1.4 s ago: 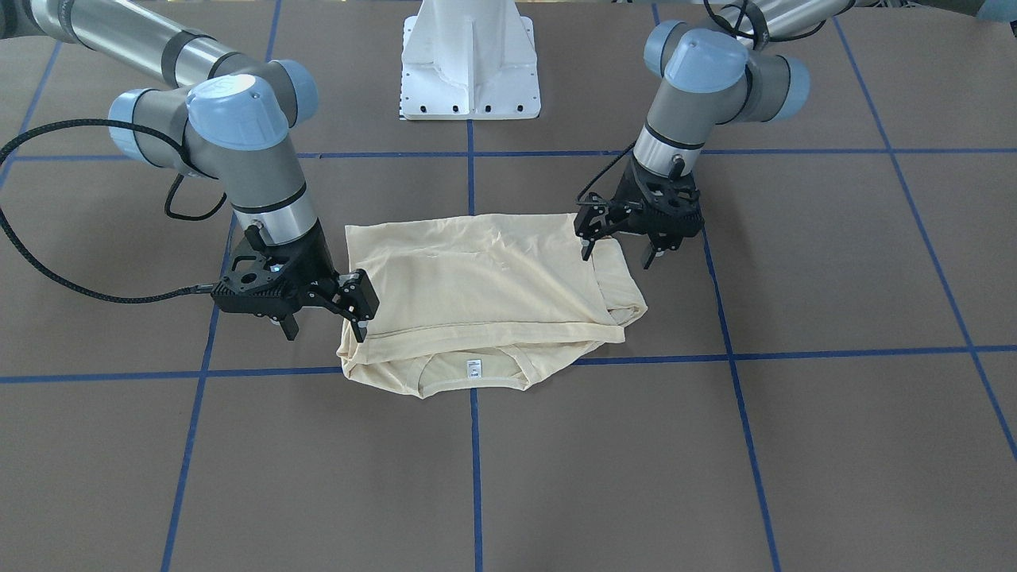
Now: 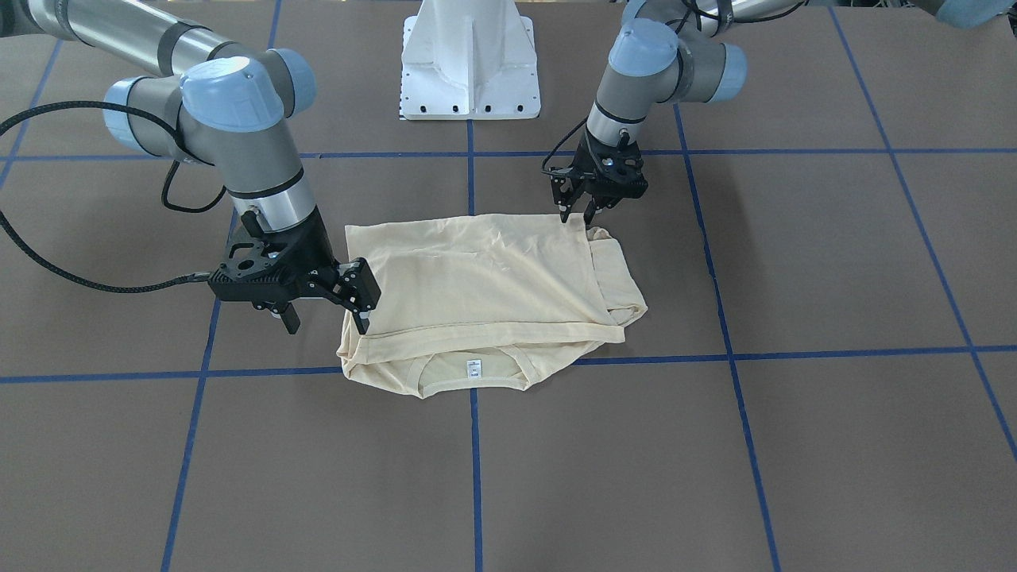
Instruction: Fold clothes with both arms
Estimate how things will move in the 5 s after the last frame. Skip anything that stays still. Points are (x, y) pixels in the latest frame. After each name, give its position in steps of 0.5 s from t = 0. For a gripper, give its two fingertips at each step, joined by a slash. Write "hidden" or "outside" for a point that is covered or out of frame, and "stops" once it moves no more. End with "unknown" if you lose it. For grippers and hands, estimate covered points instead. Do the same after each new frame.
cream T-shirt: (485, 299) (508, 306) (530, 313) (551, 327) (561, 376) (565, 390) (567, 390) (569, 391) (569, 391) (569, 391) (557, 383)
robot's left gripper: (587, 223)/(560, 220) (574, 219)/(574, 219) (619, 244)/(619, 244) (690, 350)/(689, 350) (660, 467)/(659, 467) (712, 498)/(682, 494) (790, 491)/(716, 476) (793, 482)/(719, 467) (793, 478)/(720, 463) stops
robot's right gripper: (363, 331)/(299, 331) (364, 330)/(301, 330) (367, 328)/(304, 328) (371, 326)/(309, 325) (376, 323)/(314, 323) (397, 316)/(335, 316) (454, 319)/(399, 314) (480, 309)/(450, 305) (478, 307)/(459, 304) stops

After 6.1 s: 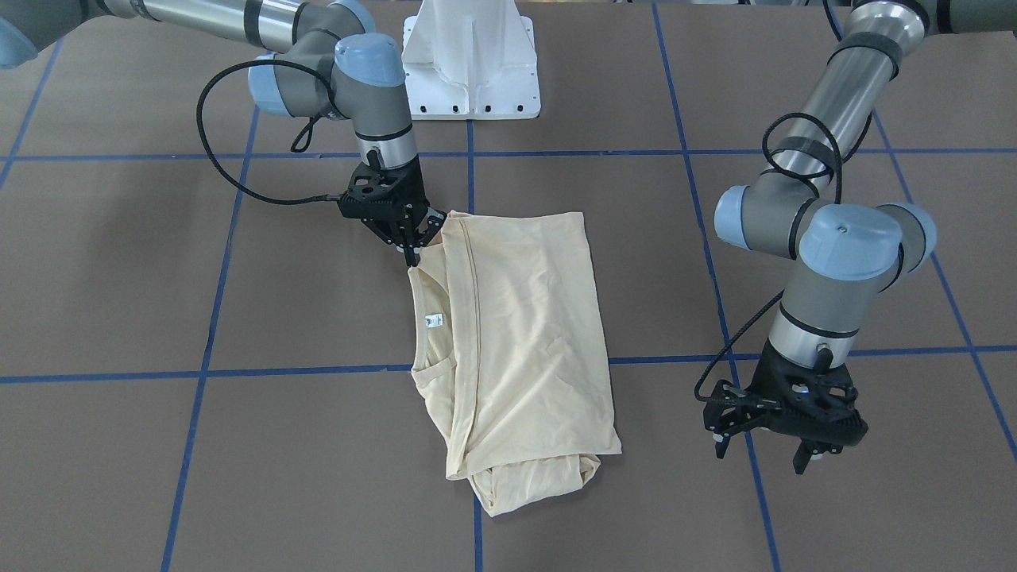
cream T-shirt: (515, 354) (508, 350) (505, 348) (505, 348) (505, 348) (505, 348) (505, 348) (505, 348) (505, 348) (499, 340) (494, 332)
robot's right gripper: (415, 265)/(414, 264) (432, 248)/(418, 247) (473, 228)/(424, 229) (468, 219)/(435, 228) (465, 216)/(442, 225) (462, 217)/(448, 223) (460, 219)/(451, 222) (459, 218)/(451, 221) (452, 217)/(451, 218) (409, 206)/(408, 206) (413, 191)/(404, 192)

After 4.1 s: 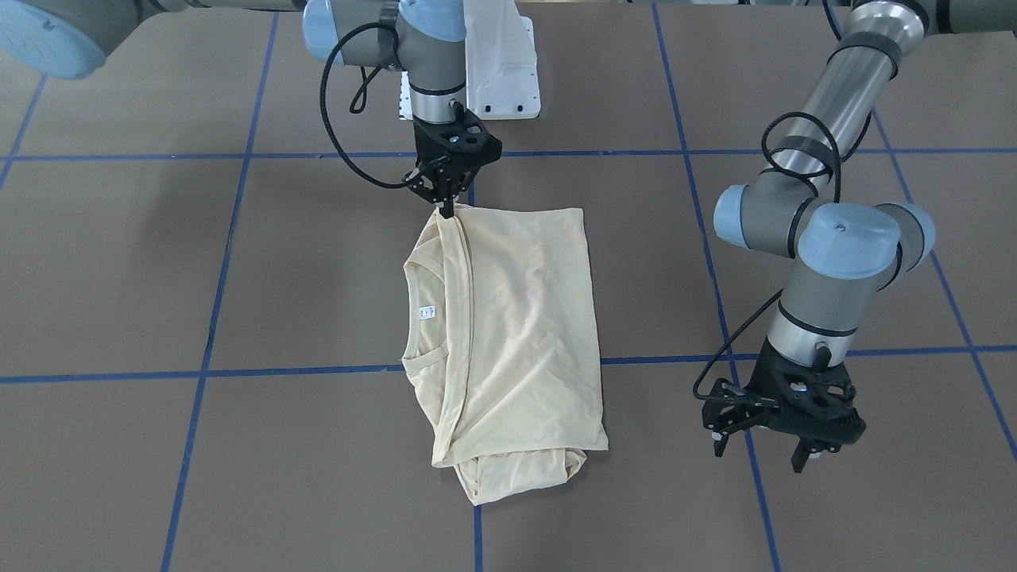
robot's left gripper: (792, 468)/(720, 453) (789, 467)/(717, 453) (777, 460)/(706, 444) (719, 399)/(656, 382) (635, 268)/(582, 251) (596, 204)/(550, 195) (583, 210)/(547, 207) (568, 202)/(538, 200) stops
robot's right gripper: (446, 216)/(445, 216) (404, 201)/(403, 201) (423, 191)/(400, 193) (419, 216)/(362, 221) (365, 233)/(306, 244) (334, 241)/(275, 253) stops

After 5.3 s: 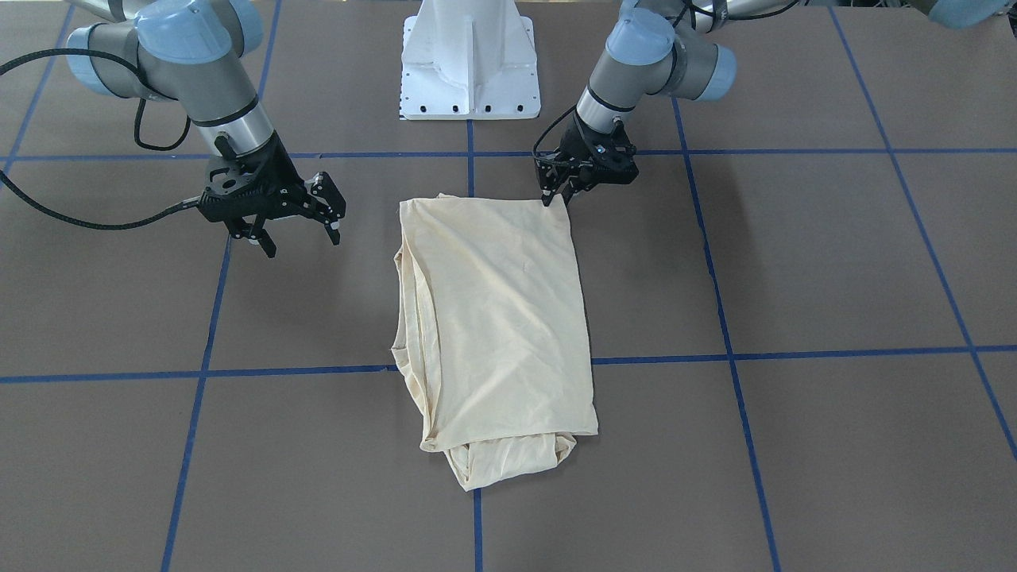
cream T-shirt: (494, 332) (494, 332) (494, 332) (494, 332) (494, 332) (494, 332) (492, 323) (484, 295) (477, 266) (470, 247) (468, 269)
robot's left gripper: (562, 206)/(542, 205) (552, 206)/(551, 206) (551, 205)/(550, 205) (551, 204)/(550, 204) (551, 204)/(550, 204) (550, 203)/(549, 203) (550, 203)/(549, 203) (548, 201)/(547, 201) (546, 165)/(544, 165) (553, 110)/(551, 110) (537, 150)/(536, 150)
robot's right gripper: (336, 243)/(277, 255) (363, 250)/(306, 257) (429, 247)/(382, 245) (439, 253)/(395, 248) (430, 253)/(398, 250) (425, 255)/(398, 253) (416, 254)/(408, 253) (415, 243)/(414, 243) (412, 185)/(411, 185) (400, 148)/(398, 149) (391, 187)/(390, 187)

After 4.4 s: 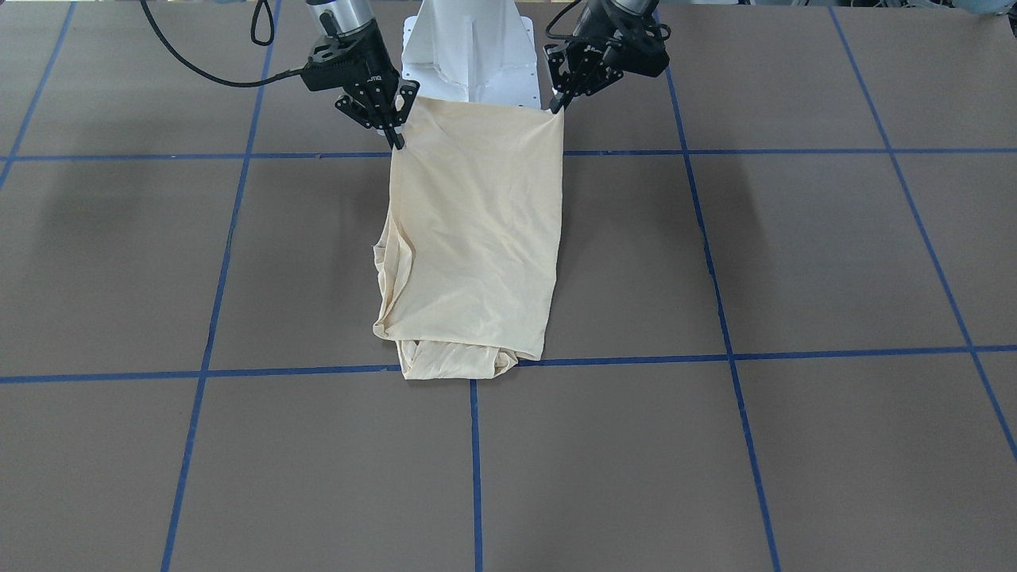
cream T-shirt: (470, 243) (468, 265) (466, 287) (463, 306) (459, 314) (456, 321) stops
robot's left gripper: (554, 115)/(553, 114) (539, 138)/(538, 138) (545, 211)/(544, 211) (553, 297)/(552, 297) (564, 347)/(544, 349) (619, 347)/(560, 344) (637, 341)/(575, 336) (638, 340)/(577, 335) (637, 339)/(575, 333) (633, 334)/(571, 327) (661, 303)/(598, 288)
robot's right gripper: (401, 150)/(399, 150) (390, 176)/(389, 176) (387, 238)/(386, 238) (383, 297)/(381, 297) (372, 334)/(359, 332) (432, 313)/(375, 310) (446, 291)/(394, 292) (418, 305)/(402, 307) (393, 356)/(390, 356) (424, 402)/(387, 407) (390, 401)/(321, 410)

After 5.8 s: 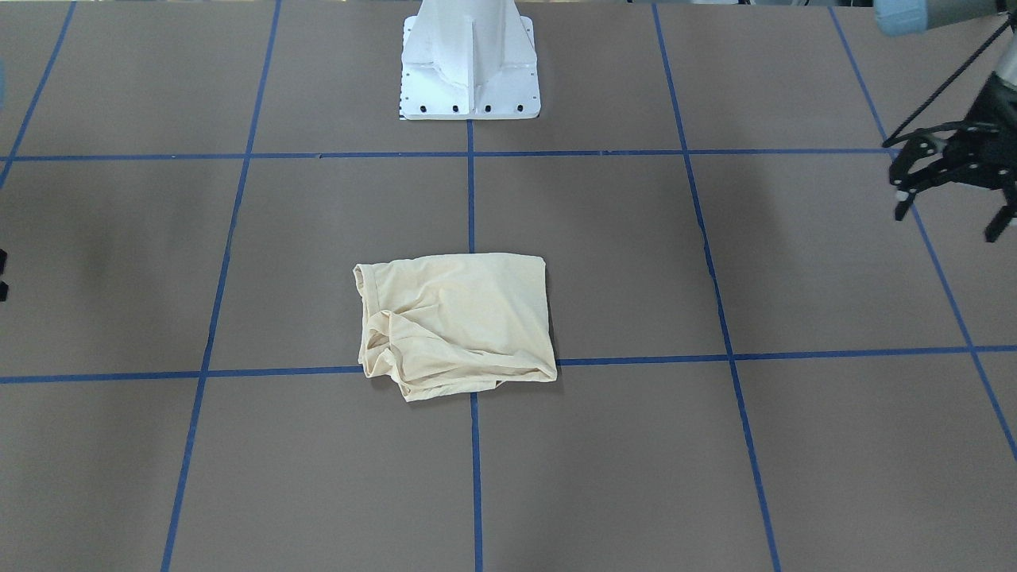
robot's left gripper: (981, 239)/(898, 219) outside outside outside outside outside stops
robot's right gripper: (10, 299)/outside outside outside outside stops

